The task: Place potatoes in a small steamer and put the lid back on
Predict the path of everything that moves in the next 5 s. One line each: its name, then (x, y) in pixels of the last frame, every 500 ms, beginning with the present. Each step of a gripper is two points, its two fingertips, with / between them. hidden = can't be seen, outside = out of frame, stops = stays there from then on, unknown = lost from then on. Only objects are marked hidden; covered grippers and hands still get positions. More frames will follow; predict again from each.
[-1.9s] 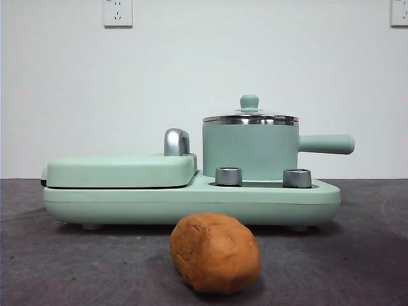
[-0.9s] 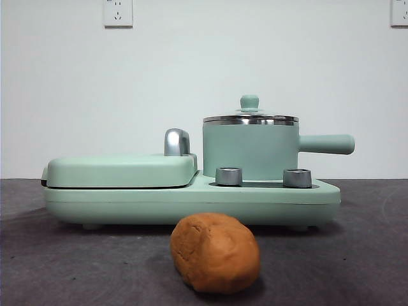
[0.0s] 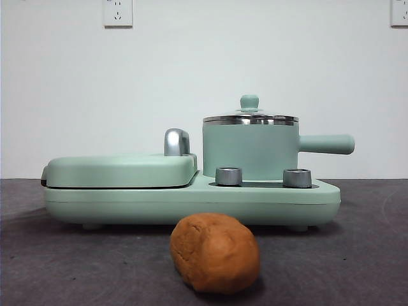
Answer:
glass lid with green knob: (251, 113) (251, 113) (251, 113) (251, 113) (251, 113) (251, 113) (251, 113) (251, 111) (217, 68) (145, 46) (125, 45)
left gripper: outside (74, 20)/(88, 0) (149, 30)/(168, 0) (200, 60)/(227, 36) (232, 103)/(268, 93) (239, 110)/(271, 106) (243, 107)/(262, 106) (242, 102)/(261, 100) (208, 55)/(228, 53) (136, 31)/(158, 32) (116, 28)/(139, 31)
right gripper: outside outside outside outside outside outside outside outside outside (254, 70)/(320, 122) (171, 171)/(256, 200)

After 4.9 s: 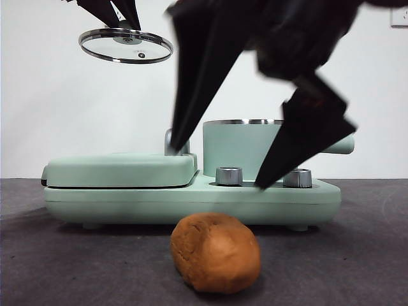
glass lid with green knob: (126, 45) (122, 47) (122, 47) (120, 47) (113, 47) (110, 48) (110, 48) (110, 48) (110, 48) (120, 47) (162, 46)
orange-brown potato: (215, 253) (215, 253) (209, 244) (190, 177) (197, 68) (248, 76) hidden hidden hidden hidden hidden
left gripper: (117, 28)/(140, 31) (113, 29)/(136, 32) (113, 29)/(136, 32) (111, 30)/(134, 32) (104, 31)/(127, 34) (101, 32)/(124, 34) (101, 32)/(124, 34) (101, 32)/(124, 34) (101, 32)/(124, 34) (111, 30)/(134, 32) (152, 29)/(175, 31)
right gripper: (175, 151)/(259, 187) (158, 249)/(245, 247) (181, 261)/(234, 241) (165, 190)/(215, 175) (177, 76)/(219, 70) (231, 82)/(265, 79) (246, 114)/(277, 110) (243, 138)/(271, 135) (230, 121)/(271, 125) (242, 67)/(289, 81) outside

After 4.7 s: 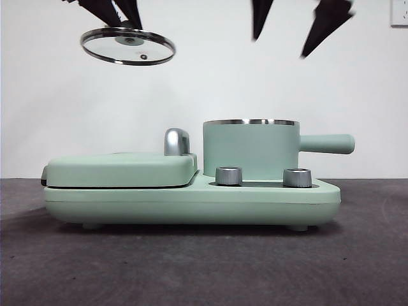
glass lid with green knob: (128, 45) (184, 46) (229, 63) (249, 97) (252, 108) (250, 111) stops
left gripper: (119, 28)/(142, 31) (174, 30)/(197, 31) (219, 49)/(242, 48) (240, 85)/(261, 84) (244, 98)/(263, 97) (242, 102)/(261, 101) (242, 106)/(261, 105) stops

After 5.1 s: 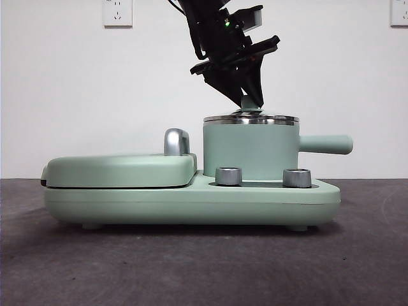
left gripper: (243, 108)/(262, 107) (207, 57)/(241, 45) outside outside outside outside outside outside outside outside outside

